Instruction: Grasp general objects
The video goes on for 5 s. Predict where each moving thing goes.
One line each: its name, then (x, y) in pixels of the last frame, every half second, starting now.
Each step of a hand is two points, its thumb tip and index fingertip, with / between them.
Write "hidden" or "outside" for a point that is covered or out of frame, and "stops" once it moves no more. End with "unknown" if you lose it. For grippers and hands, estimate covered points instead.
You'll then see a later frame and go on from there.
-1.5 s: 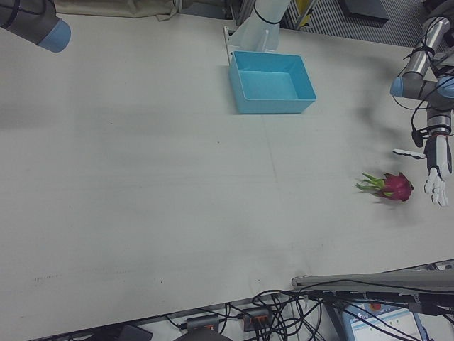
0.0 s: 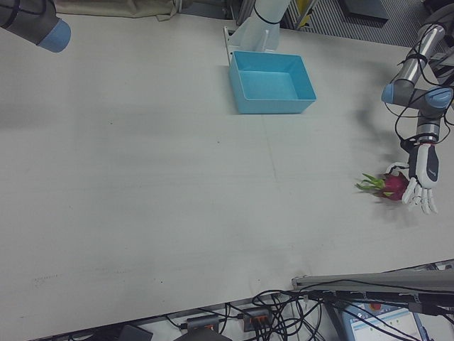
pink dragon fruit: (390, 187) (390, 185) (390, 182) (389, 180) (390, 180) (390, 180) (389, 179) (389, 181) (389, 183) (389, 180) (391, 177)
five-fingered robot hand: (387, 173)/(404, 202) (384, 175)/(400, 204) (381, 176)/(396, 205) (379, 177)/(391, 207) (377, 176)/(388, 204) (376, 173)/(387, 203) (375, 170)/(387, 204) (375, 162)/(388, 203) (375, 157)/(389, 202) (375, 159)/(387, 201) (375, 161)/(387, 199)

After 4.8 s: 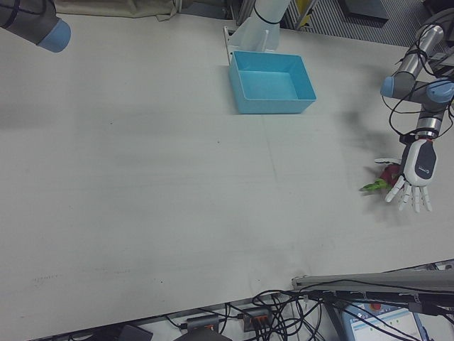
pink dragon fruit: (389, 178) (393, 176) (397, 174) (400, 172) (399, 170) (399, 168) (395, 156) (392, 144) (387, 132) (345, 107) (323, 93)
five-fingered robot hand: (375, 161)/(387, 200) (374, 163)/(388, 195) (373, 166)/(389, 191) (373, 168)/(389, 186) (375, 168)/(387, 183) (377, 168)/(385, 180) (380, 154)/(387, 165) (383, 139)/(389, 151) (385, 124)/(389, 136) (343, 95)/(339, 108) (321, 80)/(314, 93)

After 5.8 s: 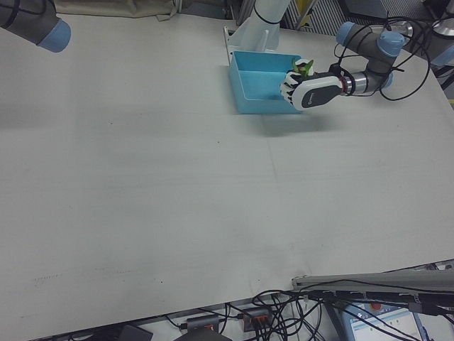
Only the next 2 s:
pink dragon fruit: (299, 79) (290, 83) (281, 86) (276, 88) (277, 89)
five-fingered robot hand: (296, 64)/(287, 75) (305, 56)/(284, 76) (314, 48)/(280, 78) (336, 60)/(301, 100) (363, 87)/(338, 134)

